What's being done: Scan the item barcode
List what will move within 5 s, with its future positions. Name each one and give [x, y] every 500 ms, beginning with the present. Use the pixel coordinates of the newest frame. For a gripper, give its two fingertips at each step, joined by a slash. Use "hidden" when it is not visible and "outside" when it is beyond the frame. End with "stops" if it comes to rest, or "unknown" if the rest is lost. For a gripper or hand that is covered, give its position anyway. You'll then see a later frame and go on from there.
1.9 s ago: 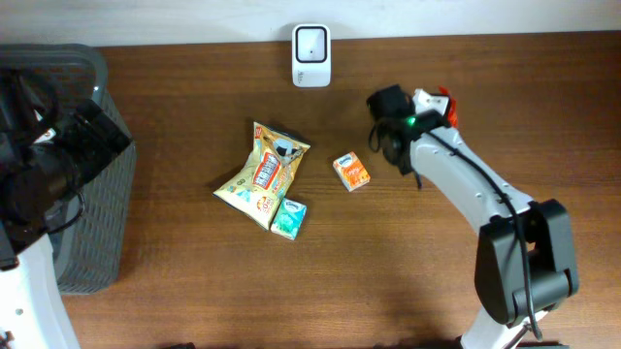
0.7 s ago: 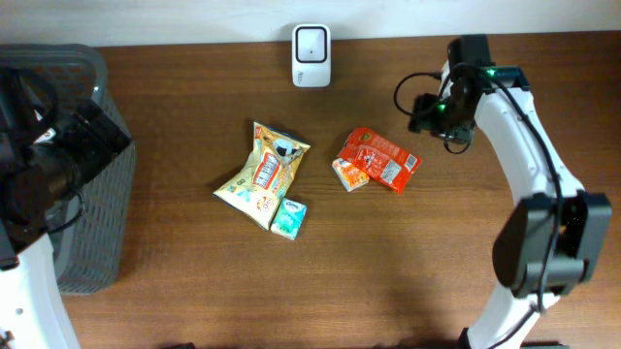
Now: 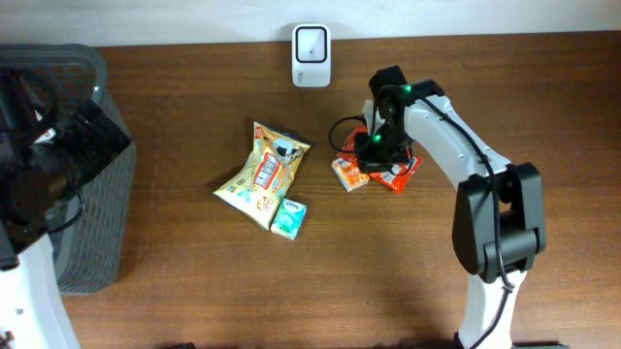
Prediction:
red snack bag: [380, 160] [380, 161] [380, 159] [380, 157] [377, 156] [387, 155] [424, 158] [447, 160] [452, 161] [443, 156] [371, 142]
orange tissue pack: [350, 173] [349, 173] [326, 175] stops
robot's right gripper: [364, 170]/[364, 170] [368, 170]/[368, 170] [330, 181]/[330, 181] [361, 137]/[391, 139] [381, 152]/[417, 153] [387, 159]/[388, 159] [459, 140]/[459, 140] [414, 144]/[449, 141] [436, 163]/[476, 160] [447, 160]/[449, 160] [364, 140]/[365, 140]

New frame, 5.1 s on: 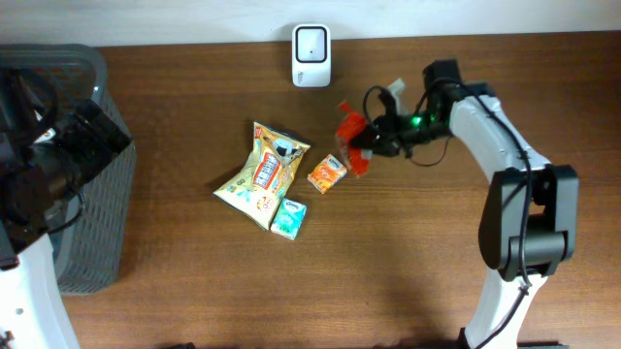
red snack bag: [353, 139] [355, 162] [353, 168] [354, 167] [355, 166] [351, 148] [366, 153] [404, 165] [405, 166] [413, 171] [409, 164]
robot's right gripper: [353, 145]/[354, 146] [396, 157]/[404, 167] [393, 136]/[427, 140] [339, 168]/[378, 154] [353, 165]/[354, 165] [353, 134]/[354, 134] [379, 157]/[381, 159] [426, 137]/[443, 141] [406, 167]/[414, 168] [405, 160]/[449, 159] [398, 177]/[425, 176]

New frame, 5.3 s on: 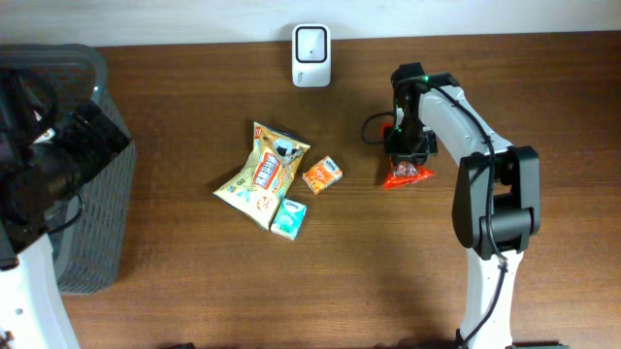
red snack bag: [405, 158] [349, 65] [273, 96] [259, 109] [259, 109] [250, 112] [250, 113] [249, 115] [248, 121] [248, 119] [259, 86]
yellow snack bag: [264, 175] [264, 175] [264, 176] [264, 176] [264, 176] [264, 178] [263, 182] [263, 186] [261, 200] stops
robot's right gripper: [396, 160]/[406, 160] [347, 43]/[355, 45] [300, 42]/[312, 43] [258, 69]/[291, 60] [260, 124]/[290, 101] [258, 127]/[274, 101] [259, 108]/[279, 81] [247, 130]/[264, 100] [245, 126]/[265, 90] [251, 136]/[268, 107] [257, 110]/[260, 106]

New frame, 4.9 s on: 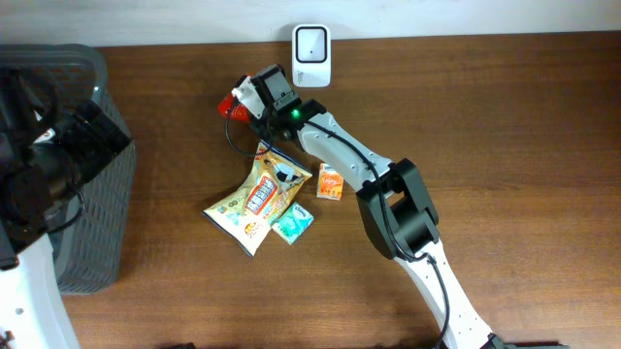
red snack bag: [247, 106] [305, 10] [539, 92] [614, 153] [609, 178] stops
robot's right gripper: [258, 117]/[263, 111] [331, 35]/[337, 34] [540, 84]/[544, 87] outside [596, 115]/outside [416, 104]/[458, 118] [327, 157]/[361, 153] [310, 170]/[331, 168] [320, 181]/[330, 181] [316, 173]/[316, 173] [315, 178]/[315, 178]

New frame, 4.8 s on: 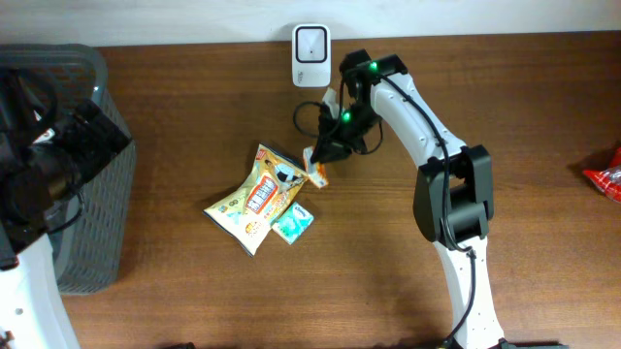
orange tissue pack: [315, 168] [345, 178] [387, 174] [389, 174] [386, 177] [315, 172] [254, 185] [247, 198] [258, 197] stops
robot's right gripper: [313, 163]/[314, 164] [356, 172]/[365, 176] [395, 158]/[410, 160] [373, 170]/[389, 168] [383, 175]/[383, 175] [310, 168]/[311, 168] [238, 183]/[239, 183] [272, 194]/[274, 195] [294, 166]/[328, 162] [281, 174]/[317, 165] [267, 198]/[290, 189]

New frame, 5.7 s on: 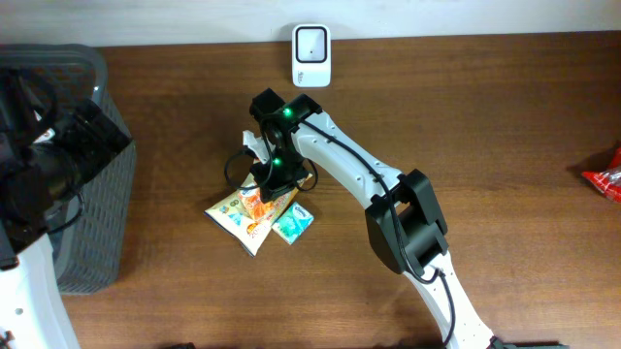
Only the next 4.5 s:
orange tissue pack: [255, 201] hidden hidden hidden [380, 8] hidden [588, 130] [598, 154] stops
robot's right gripper: [265, 200]/[266, 200] [288, 150]/[288, 150] [311, 28]/[311, 28] [325, 29]/[325, 29] [362, 19]/[362, 19] [531, 48]/[531, 49] [604, 128]/[604, 129] [602, 122]/outside [445, 70]/[482, 86] [316, 198]/[347, 187]

